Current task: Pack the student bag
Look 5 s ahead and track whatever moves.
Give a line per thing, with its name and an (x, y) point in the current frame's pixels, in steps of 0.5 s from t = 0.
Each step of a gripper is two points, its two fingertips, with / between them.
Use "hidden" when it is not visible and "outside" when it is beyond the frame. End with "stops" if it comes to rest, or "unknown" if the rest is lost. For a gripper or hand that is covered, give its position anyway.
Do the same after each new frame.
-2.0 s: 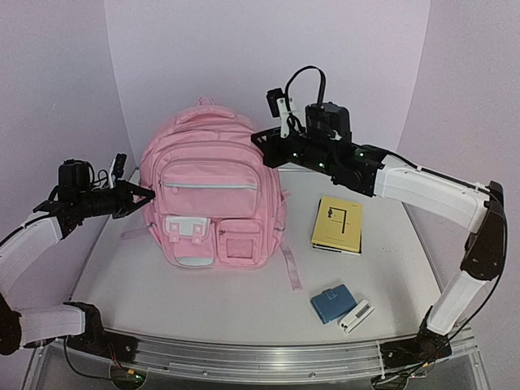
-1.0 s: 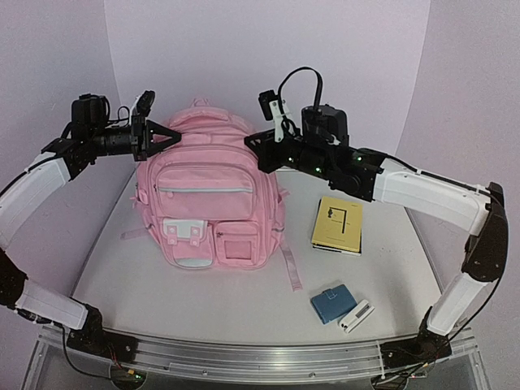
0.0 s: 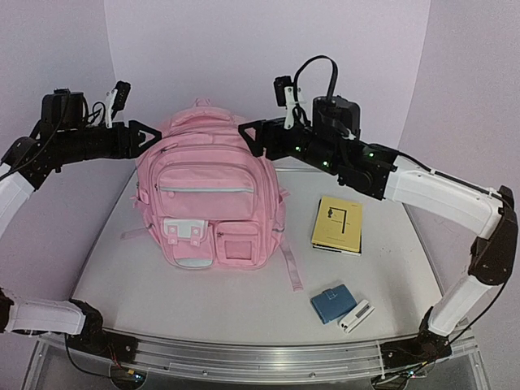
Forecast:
pink backpack: (209, 189) (209, 189) (213, 191) (221, 194) (224, 196) (224, 197) (224, 197) (222, 196) (217, 196) stops
left gripper: (162, 136)/(158, 134) (160, 146)/(157, 145) (167, 152)/(166, 153) (175, 162)/(175, 164) (178, 165)/(178, 167) (179, 166)/(179, 167) (180, 166)/(180, 167) (176, 164)/(176, 165) (165, 159)/(165, 161) (161, 159)/(161, 161) (160, 162)/(159, 162)
right gripper: (238, 128)/(244, 130) (237, 114)/(240, 116) (224, 118)/(227, 119) (201, 133)/(204, 132) (191, 145)/(195, 143) (186, 148)/(190, 147) (184, 152)/(188, 151) (205, 155)/(206, 154) (267, 160)/(268, 158) (287, 191)/(288, 190) (291, 206)/(292, 202)

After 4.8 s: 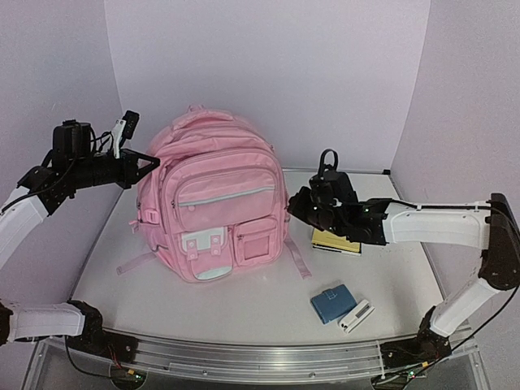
yellow book: (338, 223) (338, 223) (338, 223) (338, 223) (338, 223) (344, 225) (347, 226) (347, 226) (347, 226) (342, 219) (350, 199)
left gripper: (160, 161)/(160, 163) (160, 164)/(157, 161) (152, 167)/(152, 163) (147, 168)/(148, 163) (144, 170)/(146, 165) (144, 170)/(145, 166) (144, 169)/(145, 165) (138, 167)/(140, 163) (136, 166)/(139, 162) (139, 166)/(142, 162) (144, 153)/(145, 150)
right gripper: (287, 210)/(288, 208) (300, 200)/(300, 190) (322, 210)/(326, 200) (310, 228)/(311, 214) (307, 237)/(309, 223) (316, 244)/(317, 232) (323, 235)/(324, 223) (353, 225)/(369, 231) (360, 229)/(377, 240) (359, 227)/(364, 232) (367, 203)/(370, 206)

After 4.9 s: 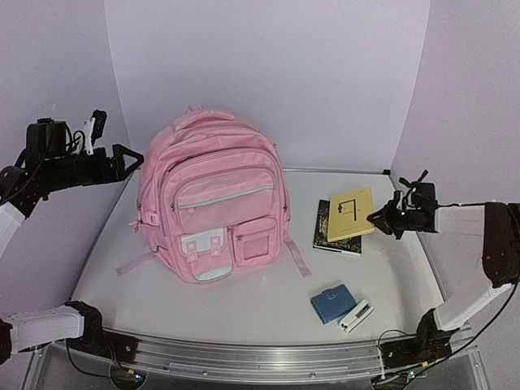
yellow book: (351, 214) (346, 140) (267, 122) (243, 121) (221, 121) (207, 114) (187, 97) (184, 111) (189, 139) (193, 161) hidden
left gripper: (142, 160)/(144, 157) (150, 125)/(149, 121) (176, 106)/(170, 119) (182, 105)/(177, 111) (185, 104)/(183, 104) (177, 98)/(176, 99) (160, 84)/(159, 85) (158, 98)/(157, 99) (165, 125)/(164, 126) (168, 141)/(167, 141) (163, 135)/(162, 133)
right gripper: (366, 217)/(369, 220) (370, 145)/(372, 147) (309, 128)/(310, 129) (287, 128)/(289, 130) (271, 127)/(273, 126) (280, 122)/(283, 111) (293, 120)/(295, 113) (294, 122)/(296, 117) (296, 121)/(298, 117) (299, 126)/(302, 122) (303, 140)/(306, 135)

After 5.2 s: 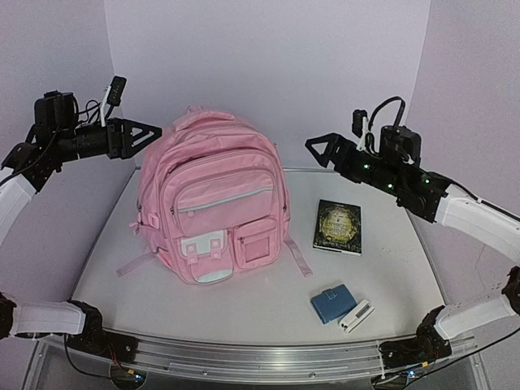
dark green and gold book: (338, 227) (338, 227) (338, 227) (340, 226) (347, 224) (350, 223) (350, 223) (352, 223) (353, 223) (357, 220) (361, 217)
left gripper: (162, 132)/(160, 130) (157, 138)/(156, 135) (151, 143)/(152, 139) stops
right gripper: (305, 145)/(308, 141) (304, 196)/(304, 187) (302, 247)/(301, 233) (310, 248)/(309, 235) (319, 247)/(317, 235) (326, 248)/(327, 237) (322, 248)/(324, 236) (325, 250)/(335, 239) (328, 253)/(344, 240) (332, 252)/(351, 239) (338, 248)/(357, 236)

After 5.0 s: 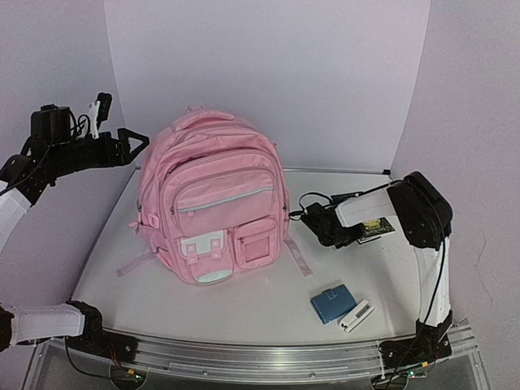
dark green and gold book: (362, 217) (367, 213) (368, 211) (368, 211) (368, 211) (368, 211) (359, 221) (350, 232) (344, 245) stops
left gripper: (149, 142)/(149, 138) (147, 143)/(148, 139) (147, 133)/(148, 130) (178, 110)/(175, 107) (181, 105)/(178, 102) (184, 100)/(181, 97) (174, 111)/(171, 107) (164, 122)/(162, 118) (170, 140)/(167, 136) (234, 113)/(225, 111) (309, 158)/(307, 152)
right gripper: (338, 248)/(357, 236) (344, 240)/(362, 228) (344, 232)/(360, 223) (344, 210)/(361, 206) (349, 200)/(366, 200) (353, 189)/(372, 193) (342, 199)/(360, 202) (331, 209)/(348, 210) (329, 211)/(344, 212) (331, 215)/(347, 217) (347, 222)/(360, 226)

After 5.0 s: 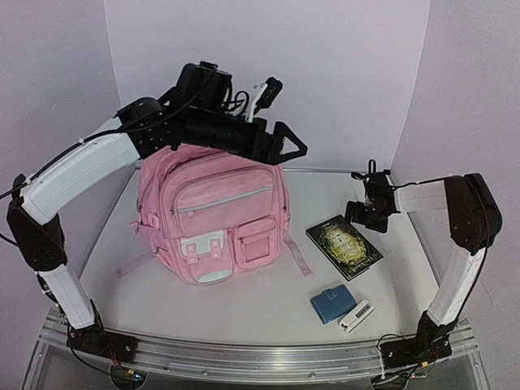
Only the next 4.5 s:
left gripper: (307, 152)/(305, 146) (332, 236)/(344, 227) (336, 255)/(346, 246) (329, 267)/(340, 261) (332, 265)/(344, 260) (337, 263)/(348, 258) (337, 259)/(348, 253) (338, 253)/(348, 247) (338, 249)/(347, 241) (334, 249)/(342, 244)
right gripper: (346, 222)/(360, 225) (354, 229)/(368, 235) (356, 232)/(372, 245) (355, 236)/(369, 251) (355, 236)/(367, 252) stops

